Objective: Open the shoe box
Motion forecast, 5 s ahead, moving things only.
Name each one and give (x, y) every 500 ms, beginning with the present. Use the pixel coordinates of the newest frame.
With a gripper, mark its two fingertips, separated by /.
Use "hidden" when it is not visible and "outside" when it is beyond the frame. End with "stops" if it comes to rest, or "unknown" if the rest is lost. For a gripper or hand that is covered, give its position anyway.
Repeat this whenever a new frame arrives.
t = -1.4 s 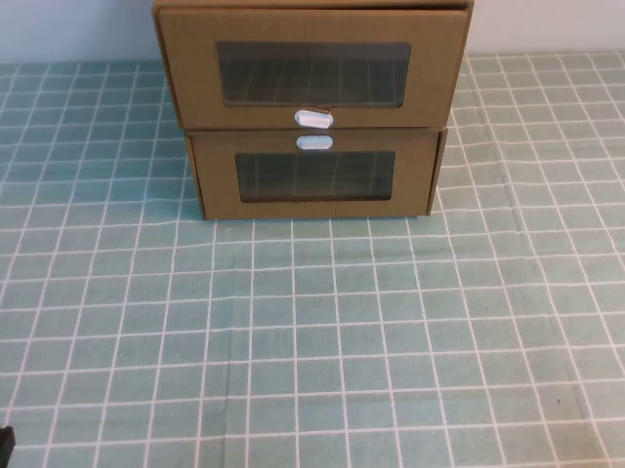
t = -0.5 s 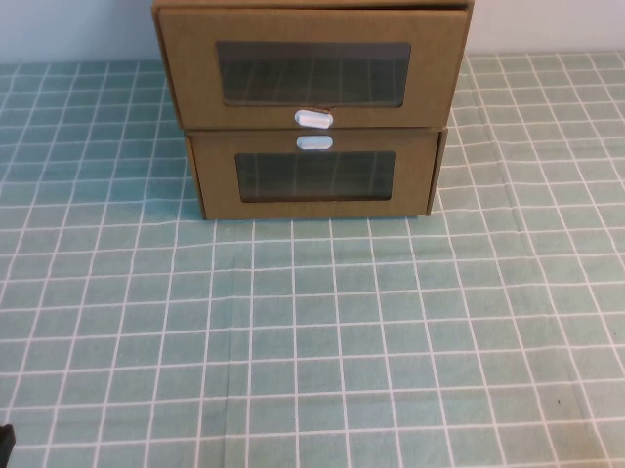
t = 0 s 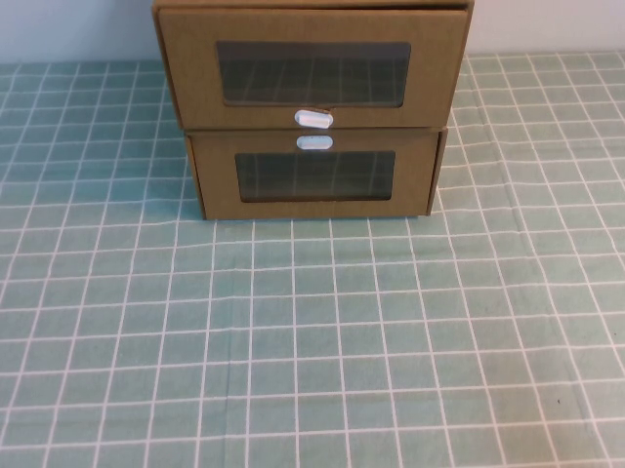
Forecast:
brown cardboard shoe box drawer: (312, 66) (312, 66) (312, 66) (312, 66) (312, 66) (312, 66) (315, 74) (318, 80) stops
right gripper: outside outside outside outside outside (430, 127)/(389, 200) (430, 134)/(399, 204) (401, 135)/(381, 197) (354, 129)/(339, 180) (325, 124)/(315, 164) (324, 122)/(318, 149)

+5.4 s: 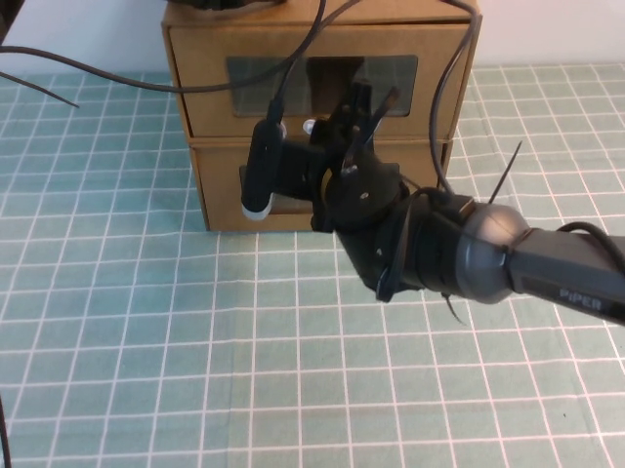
brown cardboard shoe box drawer: (321, 79) (319, 105) (318, 125) (318, 133) stops
right gripper: (323, 121)/(319, 137) (321, 183)/(317, 200) (321, 230)/(316, 249) (313, 251)/(289, 307) (283, 213)/(234, 300) (435, 5)/(412, 58) outside outside outside outside outside

